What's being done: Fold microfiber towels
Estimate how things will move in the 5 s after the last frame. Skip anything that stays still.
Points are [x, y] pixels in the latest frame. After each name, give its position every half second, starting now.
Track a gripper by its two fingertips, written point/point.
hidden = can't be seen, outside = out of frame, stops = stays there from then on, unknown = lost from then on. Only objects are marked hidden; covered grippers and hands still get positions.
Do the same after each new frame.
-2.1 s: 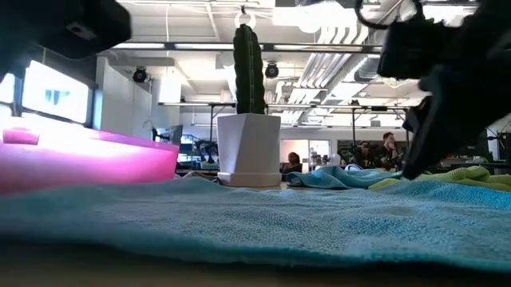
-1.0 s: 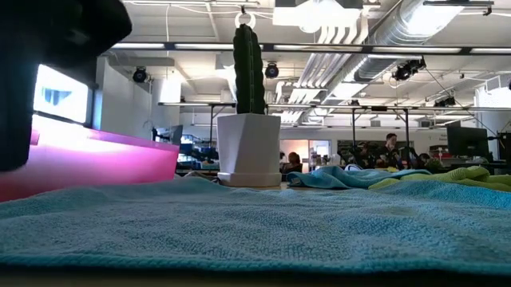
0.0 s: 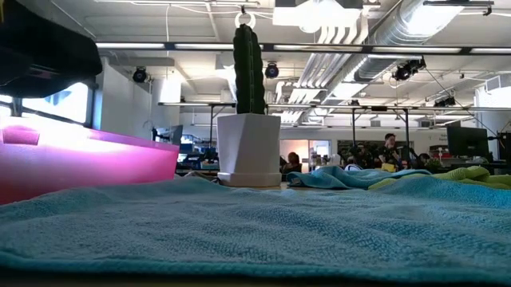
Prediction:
blue microfiber towel: [259, 226] [259, 229] [259, 228] [259, 214] [262, 193] [267, 186] [275, 181] [280, 181] [283, 189] stops
robot's left gripper: outside outside outside outside outside [98, 111]/[98, 111] [139, 107]/[139, 107] [152, 111]/[152, 111] [153, 127]/[149, 131] [163, 113]/[150, 127] [186, 112]/[174, 124]
robot's right gripper: outside outside outside outside outside [470, 141]/[470, 141] [432, 145]/[432, 145] [421, 145]/[418, 143] [444, 148]/[432, 140] [468, 163]/[458, 156] [452, 188]/[468, 201]

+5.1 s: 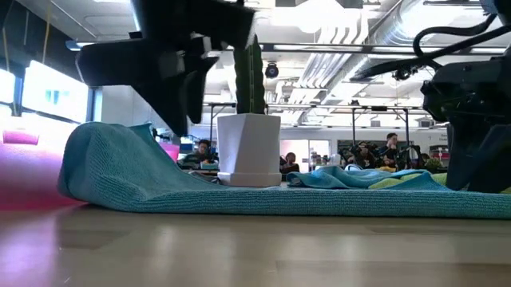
blue microfiber towel: [283, 191] [312, 192] [340, 192] [370, 190] [403, 175] [382, 171] [366, 170] [357, 174] [356, 185] [355, 191] [354, 192]
robot's left gripper: [194, 116]/[182, 127] [206, 128]/[193, 139] [178, 124]/[163, 135] [154, 117]/[133, 129] [143, 114]/[120, 126] [135, 105]/[106, 118] [133, 98]/[102, 113] [133, 98]/[102, 113] [147, 95]/[122, 110] [143, 109]/[121, 121] [116, 121]/[85, 131]
robot's right gripper: [449, 192]/[468, 206] [429, 199]/[446, 213] [451, 206]/[453, 207] outside [453, 82]/[453, 82] [355, 115]/[356, 115] [304, 125]/[304, 125] [272, 112]/[292, 123] [310, 128]/[327, 132] [281, 179]/[297, 176] [335, 64]/[343, 72]

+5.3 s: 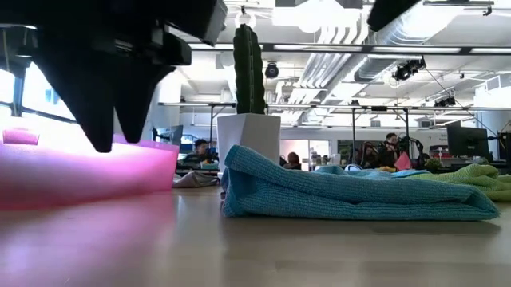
blue microfiber towel: [353, 193] [353, 193] [352, 192] [351, 191] [351, 191] [351, 191] [351, 191] [351, 191] [353, 191] [359, 191] [333, 185]
robot's left gripper: [129, 131]/[103, 138] [165, 141]/[150, 146] [259, 140]/[261, 134] [265, 137]/[275, 132] [244, 107]/[266, 104] [221, 116]/[246, 109] [219, 154]/[251, 134] [214, 165]/[260, 136] [228, 193]/[279, 160] [254, 200]/[291, 176] [267, 195]/[269, 194]
robot's right gripper: [369, 28]/[372, 33] [380, 81]/[381, 94] [385, 75]/[382, 91] [388, 86]/[386, 103] [389, 91]/[387, 107] [392, 103]/[390, 117] [396, 122]/[395, 132] [397, 124]/[396, 134] [399, 128]/[397, 137] stops

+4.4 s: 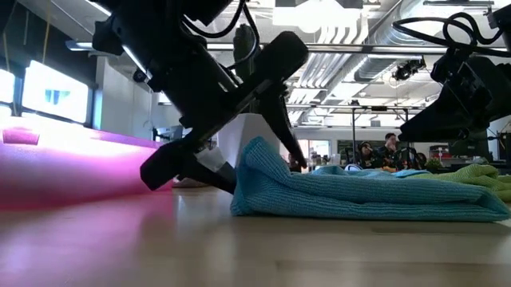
blue microfiber towel: [360, 191] [357, 192] [238, 154] [119, 116] [31, 90] [69, 111] [92, 128] [105, 142] [101, 166] [100, 171] [100, 171]
robot's left gripper: [253, 200]/[297, 170] [266, 196]/[268, 195] [194, 100]/[194, 100] outside [57, 77]/[55, 77] [109, 89]/[108, 89] [114, 121]/[113, 121] [123, 129]/[118, 130] [157, 87]/[141, 95] [218, 66]/[213, 70] [200, 107]/[195, 116]
robot's right gripper: [399, 130]/[398, 138] [399, 130]/[398, 138] [401, 134]/[399, 141] [403, 139]/[401, 146] stops

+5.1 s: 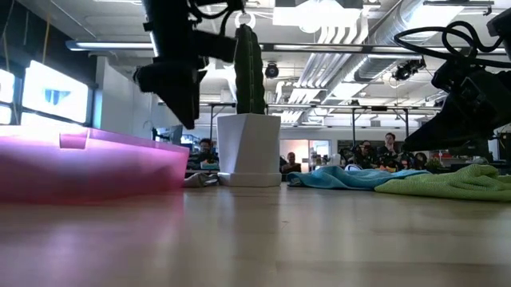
blue microfiber towel: [100, 171] [100, 171] [100, 171] [99, 170] [97, 162] [95, 155] [92, 157] [84, 177] stops
pink plastic bin: [87, 164] [87, 164] [87, 164] [87, 162] [86, 152] [85, 141] [88, 137] [91, 164] stops
gray microfiber towel: [192, 180] [192, 180] [192, 180] [192, 180] [192, 180] [191, 180] [188, 180] [191, 171] [214, 144] [237, 116] [264, 94]
robot's left gripper: [194, 113]/[189, 122] [172, 109]/[174, 116] [155, 135]/[168, 139] [131, 136]/[142, 142] [122, 155]/[134, 162] [126, 170]/[134, 175] [132, 168]/[133, 168] [137, 136]/[138, 136] [191, 49]/[191, 49] outside outside

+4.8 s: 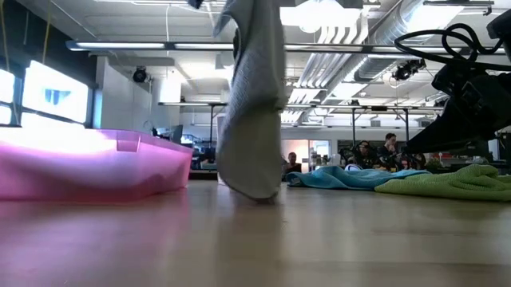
gray microfiber towel: [251, 100] [285, 86] [254, 133] [247, 147] [266, 161] [274, 163] [275, 162] [275, 162] [275, 162] [286, 161] [323, 133]
robot's left gripper: outside outside [235, 52]/[234, 50] [244, 55]/[244, 55] [262, 81]/[262, 81] [267, 89]/[267, 88] [268, 90]/[268, 90] [267, 91]/[268, 91] [268, 89]/[268, 89] [263, 92]/[264, 92] [238, 35]/[237, 34]
robot's right gripper: [406, 146]/[404, 151] [407, 146]/[405, 152] [408, 149]/[406, 154] [409, 151]/[407, 155] [393, 123]/[398, 139] [379, 54]/[373, 76] [335, 111]/[336, 131] [298, 149]/[302, 168] [309, 173]/[314, 187] [319, 175]/[319, 176] [368, 76]/[368, 76]

